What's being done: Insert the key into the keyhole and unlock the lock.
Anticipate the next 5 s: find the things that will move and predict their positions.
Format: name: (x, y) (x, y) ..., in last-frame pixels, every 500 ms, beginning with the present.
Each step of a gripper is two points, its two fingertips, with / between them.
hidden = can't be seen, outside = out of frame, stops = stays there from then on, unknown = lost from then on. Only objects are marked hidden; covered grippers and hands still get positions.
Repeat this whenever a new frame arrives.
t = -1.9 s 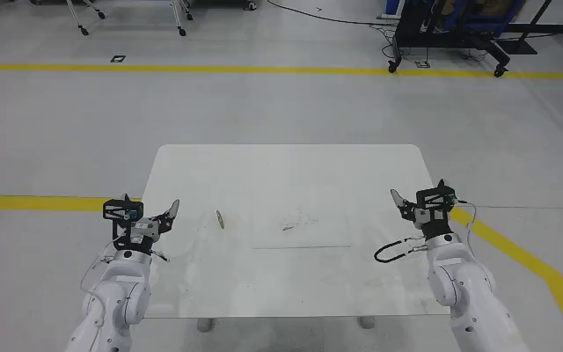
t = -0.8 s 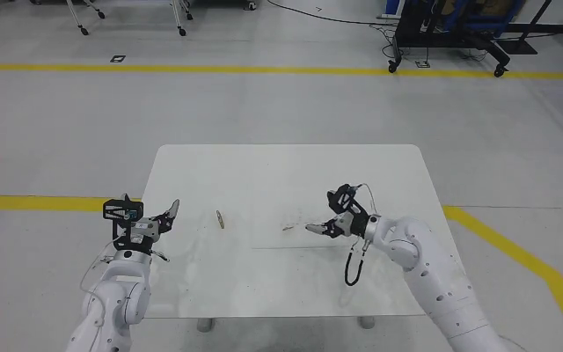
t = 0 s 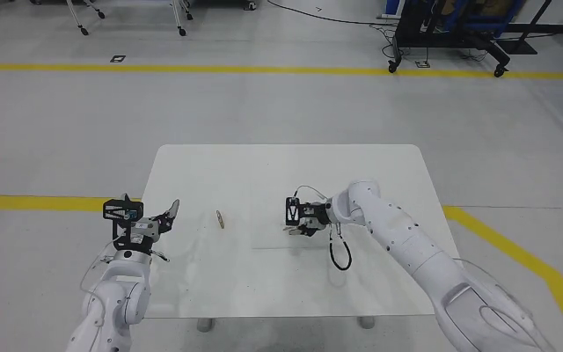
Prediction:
small silver key: (288, 228) hidden hidden hidden hidden hidden hidden (292, 211) (299, 201) (310, 184) (302, 185)
robot's left gripper: (128, 196)/(184, 203) (128, 196)/(184, 203) (128, 196)/(184, 203) (128, 196)/(184, 203) (170, 191)/(220, 211) (230, 184)/(265, 216) (230, 189)/(263, 218) (228, 188)/(263, 216) (215, 171)/(261, 193) (211, 167)/(251, 182) (217, 168)/(254, 179)
robot's right gripper: (291, 237)/(290, 215) (285, 239)/(284, 224) (281, 228)/(281, 228) (282, 225)/(282, 225) (282, 225)/(282, 225) (282, 225)/(282, 225) (282, 225)/(282, 225) (282, 214)/(282, 214) (296, 216)/(296, 216) (309, 181)/(309, 181) (322, 171)/(322, 170)

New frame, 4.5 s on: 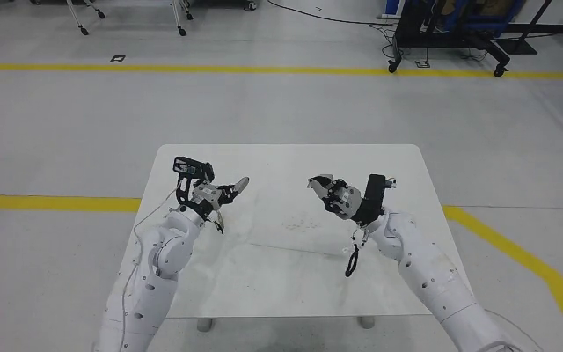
small silver key: (310, 184) (302, 185) (293, 185) (287, 187) (283, 190) (279, 192) (277, 194) (276, 194) (275, 194) (273, 194) (266, 185)
robot's left gripper: (211, 167)/(251, 182) (217, 168)/(254, 179) (252, 195)/(251, 182) (263, 196)/(275, 200) (268, 200)/(280, 201) (276, 201)/(278, 201) (273, 195)/(273, 195) (268, 192)/(273, 193) (270, 194)/(275, 195) (273, 195)/(273, 195) (265, 187)/(265, 187)
robot's right gripper: (309, 181)/(309, 181) (322, 171)/(322, 170) (306, 168)/(306, 168) (285, 179)/(285, 179) (278, 186)/(278, 186) (278, 185)/(278, 185) (277, 185)/(277, 185) (281, 185)/(281, 185) (279, 186)/(279, 186) (275, 189)/(275, 189) (279, 188)/(275, 190)

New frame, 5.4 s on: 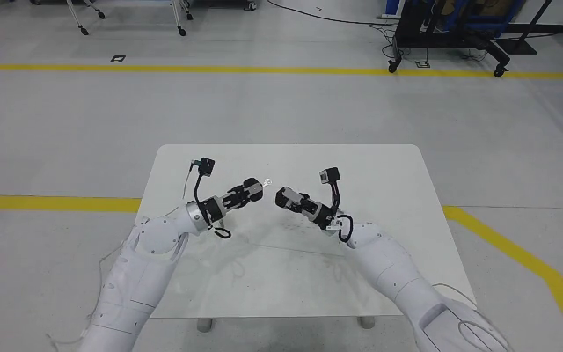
small silver key: (265, 183) (277, 213) (281, 220) (283, 224) (286, 222) (293, 217) (300, 212) stops
robot's left gripper: (263, 185)/(263, 185) (275, 214)/(275, 214) (279, 224)/(279, 224) (281, 225)/(281, 225) (280, 223)/(280, 223) (264, 208)/(270, 210) (248, 202)/(264, 210) (201, 226)/(242, 237) (210, 221)/(240, 223) (213, 218)/(228, 217) (221, 215)/(222, 215)
robot's right gripper: (286, 190)/(278, 194) (296, 208)/(293, 209) (290, 224)/(289, 226) (284, 225)/(283, 226) (284, 225)/(284, 225) (300, 213)/(300, 213) stops

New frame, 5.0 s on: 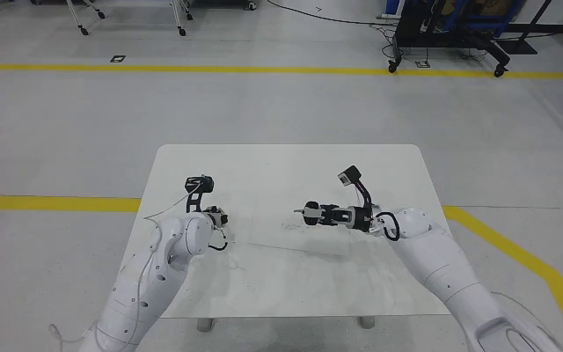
small silver key: (301, 211) (301, 211) (301, 211) (301, 211) (301, 211) (301, 211) (290, 197) (280, 182) (277, 172) (273, 174) (269, 179)
brass padlock: hidden (223, 222) (225, 220) (227, 218) (229, 216) (244, 199) (254, 194) (260, 195) (265, 201) (261, 201) (255, 198)
robot's left gripper: (221, 215)/(222, 215) (216, 213)/(229, 213) (225, 216)/(226, 216) (225, 220)/(226, 220) (226, 214)/(226, 214) (243, 191)/(244, 191) (254, 193)/(254, 193) (260, 192)/(260, 192) (266, 201)/(265, 201) (261, 193)/(261, 193) (259, 190)/(259, 190)
robot's right gripper: (302, 212)/(302, 212) (302, 212)/(302, 212) (302, 212)/(302, 212) (302, 212)/(302, 212) (302, 212)/(302, 212) (302, 212)/(302, 212) (288, 199)/(288, 199) (286, 182)/(286, 182) (281, 169)/(281, 169) (268, 185)/(268, 185) (270, 180)/(270, 180)

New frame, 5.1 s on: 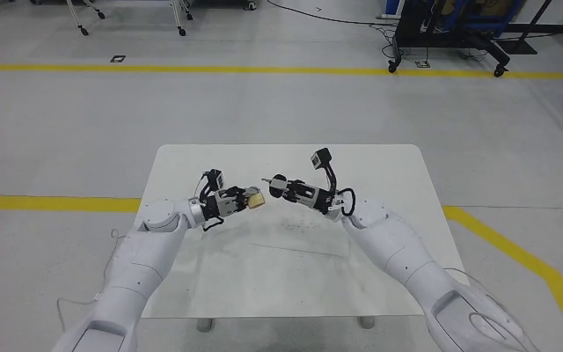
small silver key: (268, 180) (270, 180) (272, 180) (274, 192) (273, 194) (271, 197) (269, 198) (269, 198) (267, 196) stops
brass padlock: (254, 198) (256, 194) (256, 194) (259, 189) (259, 190) (259, 190) (259, 191) (261, 192) (261, 191) stops
robot's right gripper: (269, 181)/(269, 182) (271, 181)/(271, 181) (273, 181)/(273, 181) (276, 192)/(276, 193) (274, 196)/(274, 196) (271, 199)/(271, 199) (270, 198)/(270, 198) (269, 198)/(269, 198) (266, 190)/(272, 201) (271, 180)/(272, 210) (273, 189)/(267, 205)

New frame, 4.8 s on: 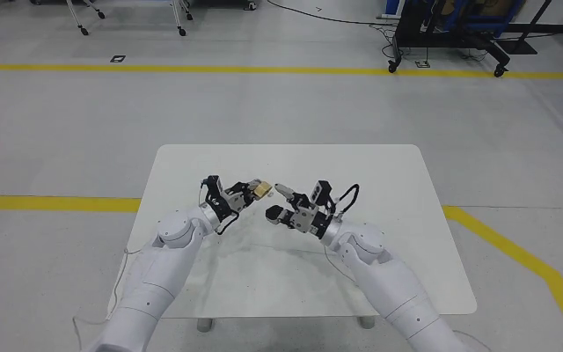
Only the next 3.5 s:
small silver key: (267, 193) (267, 193) (266, 194) (269, 194) (274, 194) (275, 205) (289, 224) (282, 223)
brass padlock: (260, 187) (260, 188) (259, 188) (262, 188) (266, 188) (268, 196) (283, 216) (280, 213)
robot's left gripper: (262, 182)/(262, 181) (260, 181)/(260, 181) (261, 182)/(261, 181) (264, 183)/(264, 182) (263, 181)/(263, 181) (266, 185)/(266, 185) (281, 206)/(282, 206) (263, 210)/(286, 196)
robot's right gripper: (279, 182)/(268, 211) (273, 188)/(268, 203) (269, 192)/(268, 195) (271, 192)/(271, 192) (276, 192)/(276, 193) (319, 174)/(294, 211) (340, 175)/(308, 210) (340, 175)/(308, 210)

